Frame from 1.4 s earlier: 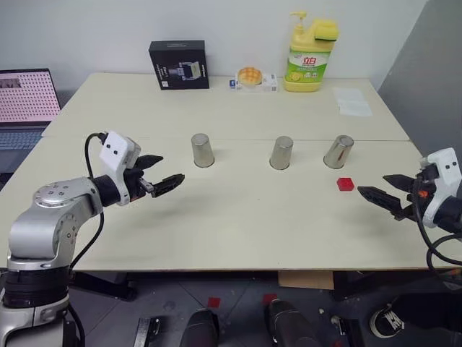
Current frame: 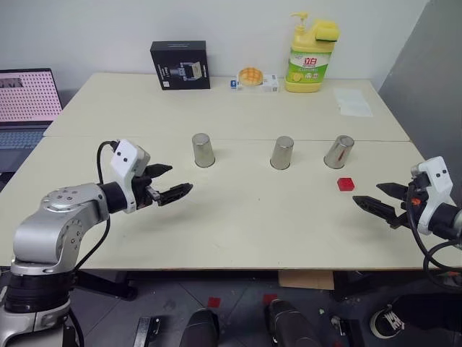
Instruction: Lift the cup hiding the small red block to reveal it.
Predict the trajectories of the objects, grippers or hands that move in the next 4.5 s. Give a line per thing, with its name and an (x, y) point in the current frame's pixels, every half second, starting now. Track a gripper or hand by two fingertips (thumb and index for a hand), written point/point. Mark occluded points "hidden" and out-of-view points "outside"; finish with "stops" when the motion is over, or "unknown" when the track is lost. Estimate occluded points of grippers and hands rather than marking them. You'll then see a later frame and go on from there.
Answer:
small red block: (346, 184) hidden hidden hidden hidden hidden hidden hidden hidden (282, 160)
steel cup: (339, 152) (333, 148) (326, 143) (295, 136) (286, 154) (286, 154) (286, 154) (286, 154) (284, 154) (289, 129)
steel cup: (282, 153) (282, 153) (282, 153) (303, 155) (339, 155) stops
left gripper: (173, 167)/(193, 185) (174, 167)/(194, 185) (174, 165)/(195, 183) (175, 163)/(195, 182) (175, 162)/(195, 181) (175, 164)/(195, 183) (199, 167)/(219, 188) (219, 168)/(240, 192) stops
right gripper: (376, 186)/(352, 197) (377, 185)/(353, 196) (377, 184)/(353, 195) (378, 180)/(354, 192) (378, 180)/(354, 192) (374, 181)/(351, 194) (330, 165)/(309, 175) (297, 150)/(277, 160) (290, 142)/(271, 150) (300, 116)/(280, 121)
hand on the left: outside outside outside (302, 141)/(284, 138) (295, 160)/(272, 162) (354, 126)/(350, 124) outside outside outside outside
hand on the right: outside outside outside (312, 150)/(294, 154) (347, 152)/(328, 153) (381, 176)/(370, 187) outside outside outside outside

